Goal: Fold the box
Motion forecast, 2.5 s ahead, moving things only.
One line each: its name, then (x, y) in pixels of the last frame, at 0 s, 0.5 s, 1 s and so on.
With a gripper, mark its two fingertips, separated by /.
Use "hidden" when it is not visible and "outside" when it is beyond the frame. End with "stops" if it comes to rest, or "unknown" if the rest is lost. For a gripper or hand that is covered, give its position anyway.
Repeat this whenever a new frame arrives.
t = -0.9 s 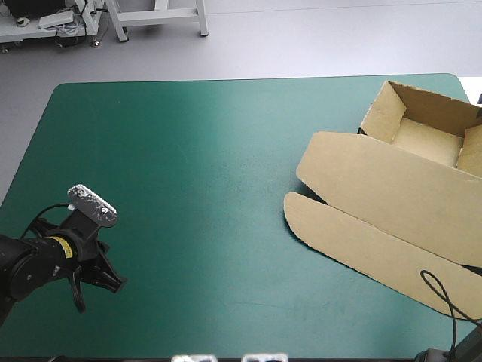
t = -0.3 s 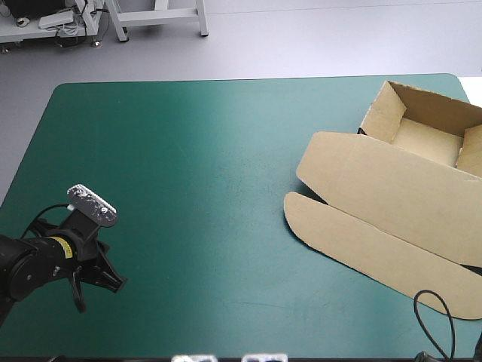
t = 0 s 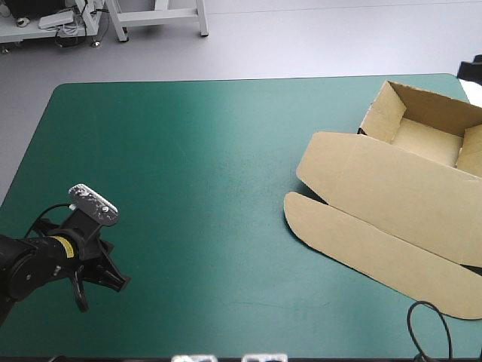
left gripper: (108, 250)/(96, 243) (120, 245)/(106, 238) (129, 255)/(116, 248) (136, 269)/(122, 262) (139, 275)/(126, 268) (142, 279)/(128, 272)
right gripper: outside (399, 159)/(420, 145) (381, 237)/(406, 222) (385, 274)/(411, 257) (388, 278)/(413, 261) (389, 281)/(415, 264)

